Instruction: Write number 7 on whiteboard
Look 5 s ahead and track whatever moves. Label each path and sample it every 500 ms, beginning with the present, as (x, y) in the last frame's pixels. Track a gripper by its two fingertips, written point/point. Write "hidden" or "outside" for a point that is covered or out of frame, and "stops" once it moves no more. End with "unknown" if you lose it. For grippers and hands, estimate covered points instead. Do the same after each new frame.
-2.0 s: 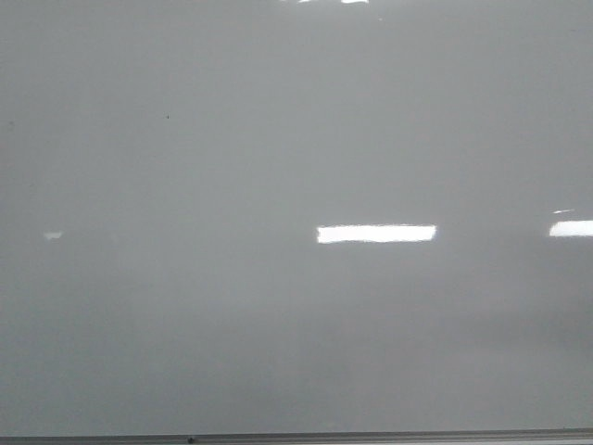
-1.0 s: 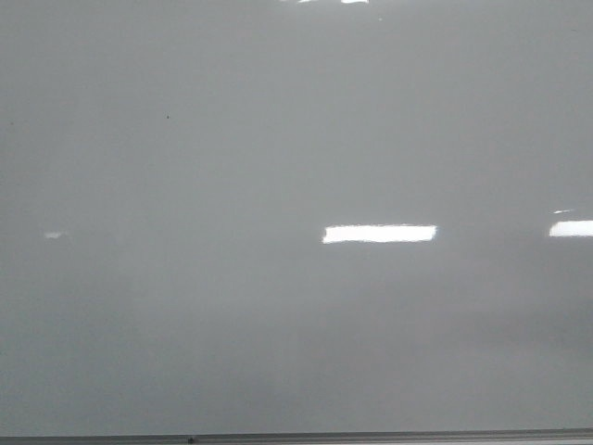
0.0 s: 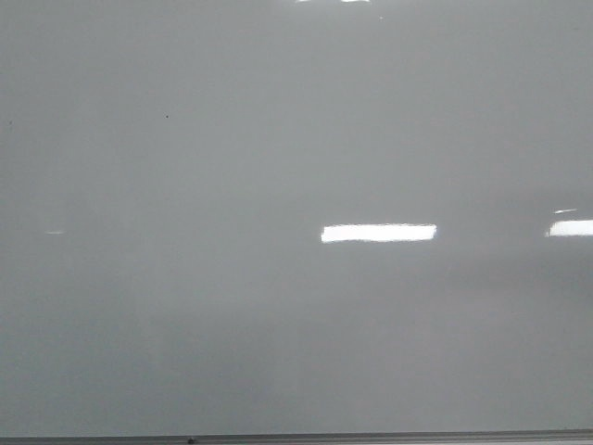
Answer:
black whiteboard marker with red taped attachment: hidden hidden hidden hidden hidden hidden hidden (128, 141) (158, 101) (160, 103) (190, 97)
left gripper: outside outside outside outside outside outside outside (106, 226)/(129, 201) (130, 213)/(156, 184) (132, 213)/(158, 184) (135, 213)/(161, 183)
right gripper: outside outside outside outside outside outside outside outside (299, 104)/(345, 131) (157, 96)/(204, 118) (207, 91)/(242, 106)

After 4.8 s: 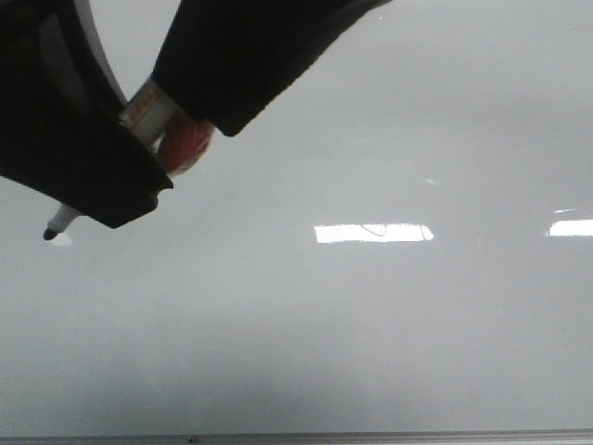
black whiteboard marker with red taped attachment: (161, 105) (236, 85) (310, 65) (336, 48) (261, 85) (330, 89) (318, 270) (252, 126) (193, 131) (134, 139) (130, 146)
left gripper: (135, 213)/(161, 183) outside outside outside outside outside outside outside outside (135, 243)/(153, 203) (126, 240)/(143, 200)
right gripper: (176, 99)/(215, 115) (255, 77)/(285, 93) (333, 55)/(354, 72) (358, 37)/(372, 53) (274, 74)/(286, 86) (343, 76)/(355, 88) (328, 261)/(344, 272) (281, 116)/(306, 131) (229, 123)/(263, 141) (176, 133)/(220, 155) (207, 36)/(239, 56)

